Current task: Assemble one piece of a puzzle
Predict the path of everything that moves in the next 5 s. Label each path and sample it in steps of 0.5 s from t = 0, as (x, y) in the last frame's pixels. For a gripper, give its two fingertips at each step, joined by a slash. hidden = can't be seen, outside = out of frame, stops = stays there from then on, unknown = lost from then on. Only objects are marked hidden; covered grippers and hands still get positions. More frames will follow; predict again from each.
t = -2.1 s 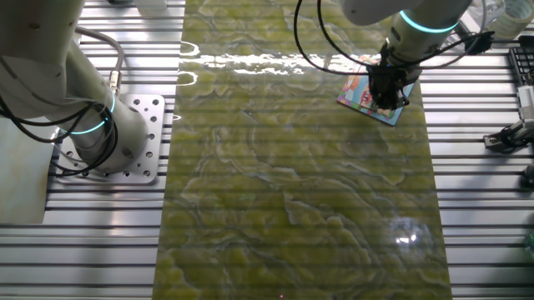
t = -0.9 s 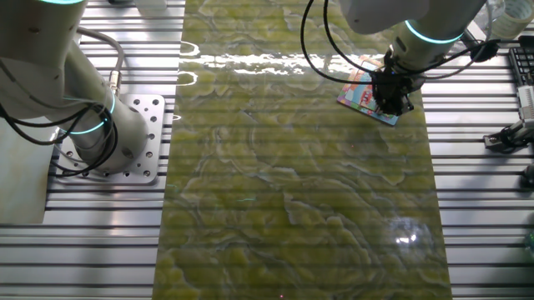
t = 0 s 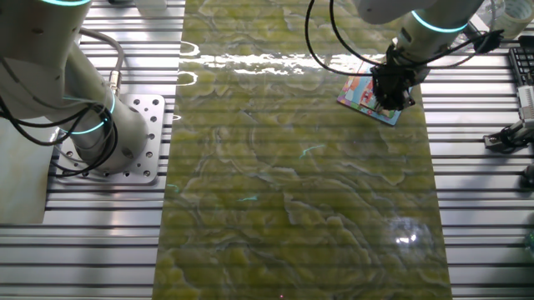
gripper: (378, 108)/(378, 108) (380, 104)/(380, 104) (380, 101)/(380, 101) (377, 100)/(377, 100) (368, 97)/(368, 97) (365, 95)/(365, 95) (361, 98)/(361, 98) (362, 98)/(362, 98) (362, 96)/(362, 96) (360, 98)/(360, 98) (358, 100)/(358, 100)

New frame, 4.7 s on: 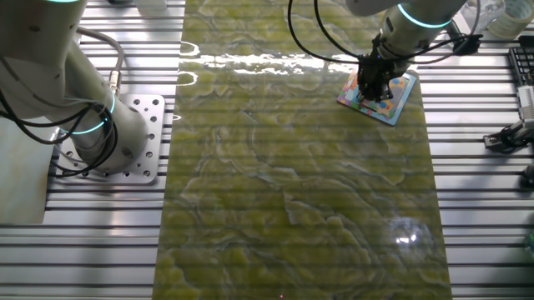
gripper: (360, 98)/(360, 98) (357, 99)/(357, 99) (359, 96)/(359, 96) (371, 91)/(371, 91) (380, 98)/(380, 98) (380, 101)/(380, 101) (380, 102)/(380, 102) (380, 103)/(380, 103) (379, 103)/(379, 103) (379, 101)/(379, 101) (383, 95)/(383, 95)

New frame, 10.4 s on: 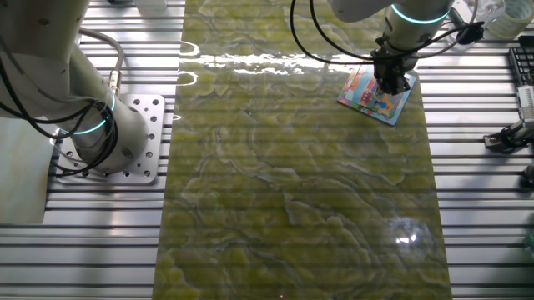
gripper: (380, 91)/(380, 91) (380, 89)/(380, 89) (379, 89)/(379, 89) (376, 91)/(376, 91) (374, 89)/(374, 89) (374, 87)/(374, 87) (372, 94)/(372, 94) (372, 95)/(372, 95) (371, 99)/(371, 99) (364, 101)/(364, 101) (360, 104)/(360, 104)

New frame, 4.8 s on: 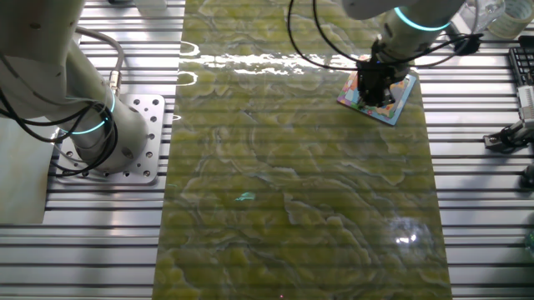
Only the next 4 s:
gripper: (361, 104)/(361, 104) (362, 104)/(362, 104) (370, 101)/(370, 101) (368, 87)/(368, 87) (363, 78)/(363, 78) stops

